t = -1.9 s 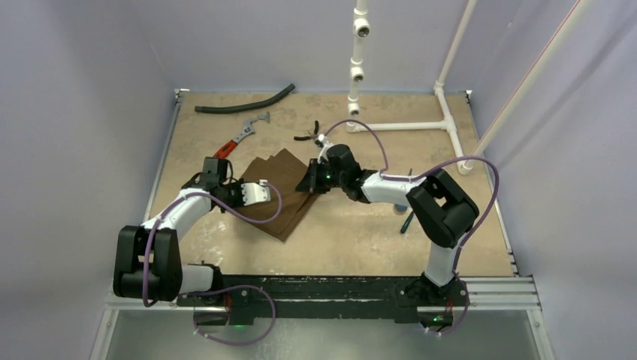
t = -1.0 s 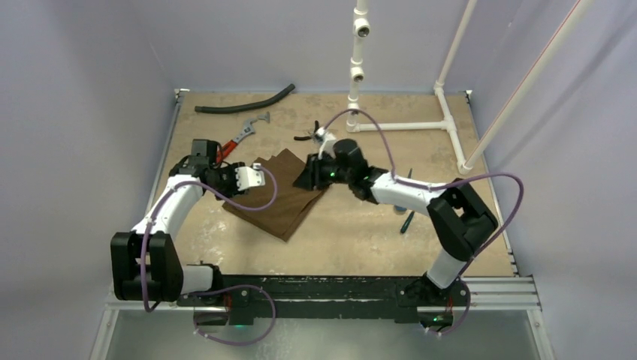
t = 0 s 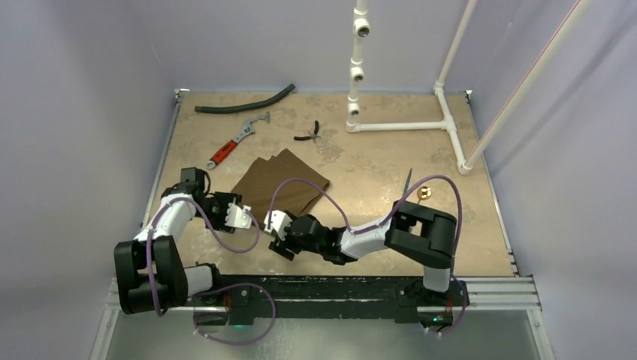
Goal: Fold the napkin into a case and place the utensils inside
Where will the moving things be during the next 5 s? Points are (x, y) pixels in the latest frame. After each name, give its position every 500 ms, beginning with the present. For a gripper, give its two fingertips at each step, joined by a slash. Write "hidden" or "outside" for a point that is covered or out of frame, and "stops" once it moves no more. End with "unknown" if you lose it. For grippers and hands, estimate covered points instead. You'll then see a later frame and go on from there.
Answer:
brown cloth napkin: (278, 193) (282, 188) (286, 183) (288, 179) (290, 179) (287, 194) (280, 221) (279, 230) (285, 203) stops
robot's left gripper: (234, 205)/(230, 222) (250, 199)/(245, 213) (254, 202)/(253, 204) (254, 196)/(254, 200) (257, 191)/(256, 195) (258, 185)/(258, 186) (240, 188)/(239, 189) (255, 203)/(255, 204) (275, 163)/(277, 175) (282, 146)/(285, 169) (278, 161)/(277, 172)
robot's right gripper: (275, 245)/(283, 227) (292, 225)/(301, 214) (296, 225)/(308, 212) (290, 221)/(298, 211) (297, 217)/(297, 217) (295, 214)/(295, 214) (282, 221)/(282, 221) (307, 202)/(307, 202) (319, 182)/(319, 182) stops

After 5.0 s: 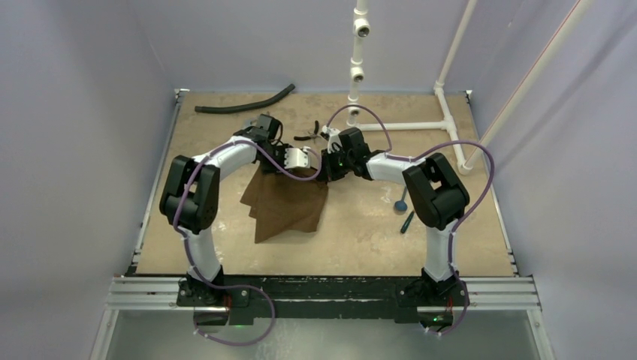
brown cloth napkin: (286, 201) (287, 201) (288, 200) (290, 199) (291, 201) (291, 199) (292, 195) (293, 192) (292, 190) (292, 185) (292, 177)
robot's left gripper: (277, 162)/(277, 171) (275, 164)/(275, 169) (272, 169)/(272, 170) (270, 158)/(270, 159) (267, 175)/(267, 176) (271, 157)/(272, 158) (267, 129)/(278, 153) (268, 164)/(275, 175) (278, 165)/(278, 165) (279, 151)/(280, 152) (284, 137)/(284, 137)
robot's right gripper: (318, 178)/(318, 178) (319, 172)/(319, 172) (320, 171)/(320, 171) (322, 177)/(323, 177) (322, 181)/(323, 181) (322, 177)/(322, 177) (321, 164)/(340, 161) (326, 163)/(344, 161) (331, 174)/(335, 173) (336, 170)/(337, 170) (338, 160)/(350, 160)

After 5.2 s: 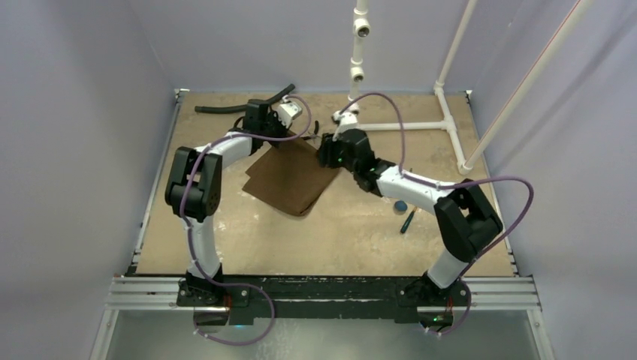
brown cloth napkin: (292, 175) (292, 176) (297, 191) (300, 192) (302, 193) (302, 193) (302, 193) (302, 192) (303, 189) stops
robot's left gripper: (286, 134)/(287, 135) (275, 140)/(284, 147) (263, 169)/(268, 174) (263, 190)/(264, 192) (260, 185)/(261, 187) (260, 190)/(261, 192) (259, 190)/(260, 192) (262, 189)/(262, 191) (262, 191)/(262, 192) (261, 192)/(261, 193) (255, 182)/(258, 199)
robot's right gripper: (317, 154)/(327, 152) (296, 198)/(300, 196) (314, 217)/(316, 216) (292, 146)/(302, 142) (291, 159)/(301, 153) (290, 160)/(297, 155) (294, 163)/(298, 160) (296, 162)/(296, 161) (299, 154)/(299, 154) (295, 150)/(299, 149) (302, 147)/(322, 140)

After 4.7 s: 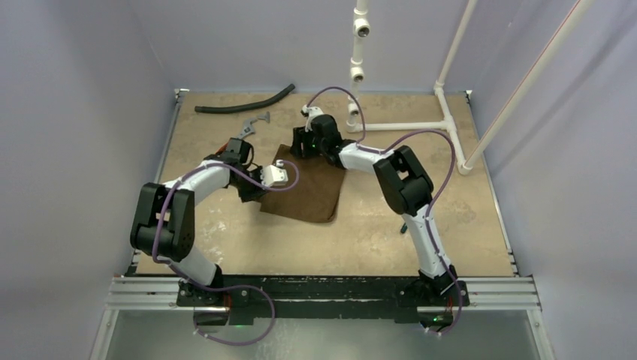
brown cloth napkin: (304, 185) (304, 185) (304, 185) (307, 180) (309, 176) (300, 189) (290, 203) (290, 201) (292, 196) (292, 198) (284, 208)
robot's left gripper: (258, 194)/(259, 199) (267, 189)/(265, 212) (275, 192)/(271, 209) (275, 190)/(273, 196) (271, 186)/(271, 187) (257, 225)/(257, 226) (273, 201)/(264, 227) (289, 214)/(279, 239) (289, 214)/(289, 218) (290, 216)/(290, 217) (279, 231)/(279, 231)
robot's right gripper: (292, 149)/(305, 146) (317, 162)/(338, 151) (323, 210)/(334, 185) (311, 224)/(321, 200) (308, 212)/(311, 208) (309, 230)/(309, 230) (314, 229)/(314, 229) (315, 214)/(315, 214) (316, 211)/(317, 211) (322, 191)/(333, 176) (317, 224)/(324, 204)

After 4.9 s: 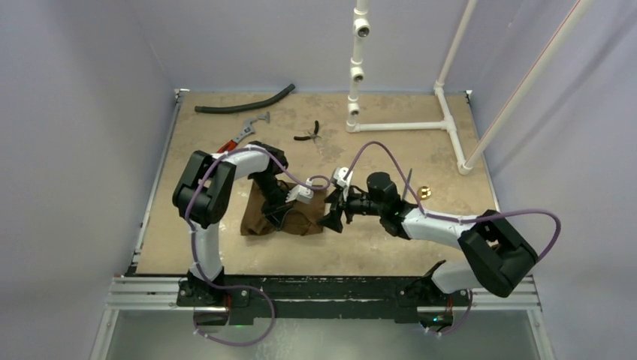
robot's left gripper: (281, 229)/(281, 230) (277, 232)/(277, 233) (276, 232)/(276, 232) (274, 230)/(273, 231) (274, 229)/(273, 231) (280, 202)/(274, 225) (273, 191)/(268, 214) (266, 197)/(260, 217) (254, 217)/(246, 237) (255, 212)/(251, 227) (247, 223)/(243, 236)
robot's right gripper: (316, 221)/(323, 201) (306, 245)/(310, 225) (300, 238)/(305, 222) (299, 236)/(305, 218) (297, 232)/(297, 232) (305, 233)/(305, 233) (311, 219)/(311, 219) (311, 211)/(311, 211) stops

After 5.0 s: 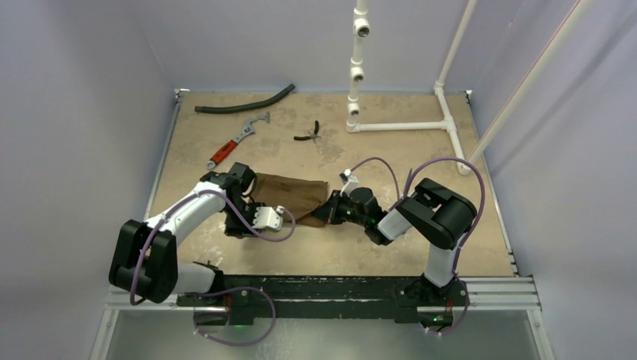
robot's left gripper: (246, 224)/(242, 237) (248, 208)/(245, 223) (247, 212)/(241, 233) (252, 216)/(241, 237) (256, 215)/(249, 230) (254, 219)/(253, 220) (255, 207)/(255, 208) (255, 210)/(255, 211) (256, 207)/(256, 208) (257, 203)/(258, 204) (255, 196)/(255, 197)
robot's right gripper: (313, 212)/(313, 212) (313, 212)/(313, 212) (313, 212)/(313, 212) (312, 212)/(312, 212) (312, 212)/(312, 212) (313, 211)/(313, 211) (310, 211)/(316, 211) (312, 205)/(322, 202) (295, 156)/(300, 155) (281, 192)/(282, 191) (277, 179)/(280, 177)

